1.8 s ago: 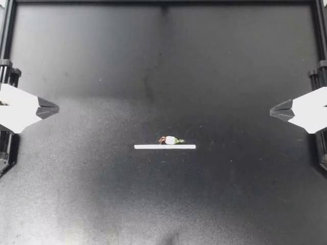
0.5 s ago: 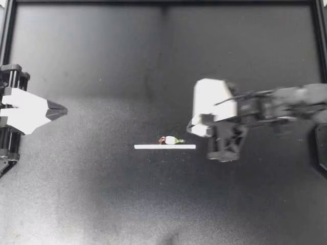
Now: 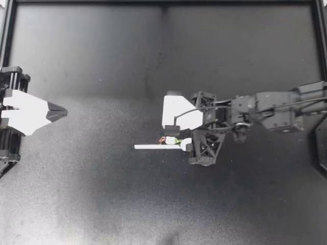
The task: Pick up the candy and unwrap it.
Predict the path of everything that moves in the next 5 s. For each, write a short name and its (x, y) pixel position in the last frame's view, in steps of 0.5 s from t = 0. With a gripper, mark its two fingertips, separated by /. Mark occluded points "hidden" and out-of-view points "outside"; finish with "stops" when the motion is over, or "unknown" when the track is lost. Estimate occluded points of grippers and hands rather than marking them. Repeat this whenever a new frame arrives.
wrapped candy: (171, 140) (171, 140) (171, 140) (171, 134) (165, 127) (154, 122) (152, 122) (151, 122) (153, 124) (157, 122) (159, 123)
robot's left gripper: (59, 112)/(59, 114) (59, 112)/(59, 114) (59, 112)/(59, 114) (67, 114)/(67, 117) (101, 105)/(100, 138) (124, 106)/(123, 138) (132, 106)/(131, 138) (135, 110)/(135, 132) (135, 118)/(135, 120) (128, 120)/(128, 121) (129, 120)/(129, 121)
robot's right gripper: (182, 147)/(184, 123) (183, 149)/(185, 128) (182, 143)/(183, 136) (184, 136)/(184, 136) (184, 126)/(185, 126) (169, 126)/(169, 126) (165, 124)/(165, 124) (165, 127)/(165, 126) (165, 130)/(165, 130) (178, 130)/(178, 130) (178, 128)/(178, 128)

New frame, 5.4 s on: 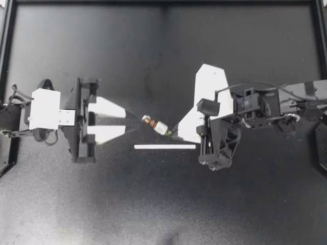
wrapped candy: (158, 126) (156, 131) (156, 130) (160, 133) (164, 136) (162, 136) (160, 136) (159, 136) (160, 135) (162, 133) (162, 132)
robot's left gripper: (132, 116)/(132, 127) (139, 106)/(139, 134) (140, 123)/(140, 123) (135, 125)/(135, 125) (134, 125)/(134, 125) (134, 123)/(133, 139) (142, 117)/(141, 147) (142, 131)/(142, 132) (143, 132)/(143, 132) (145, 130)/(145, 131) (146, 129)/(146, 130)
robot's right gripper: (176, 132)/(176, 132) (173, 137)/(173, 137) (173, 137)/(173, 137) (180, 137)/(180, 137) (184, 140)/(184, 140) (181, 138)/(181, 138) (176, 137)/(176, 137) (176, 137)/(176, 137) (180, 135)/(180, 135) (181, 129)/(181, 129) (176, 127)/(176, 127)

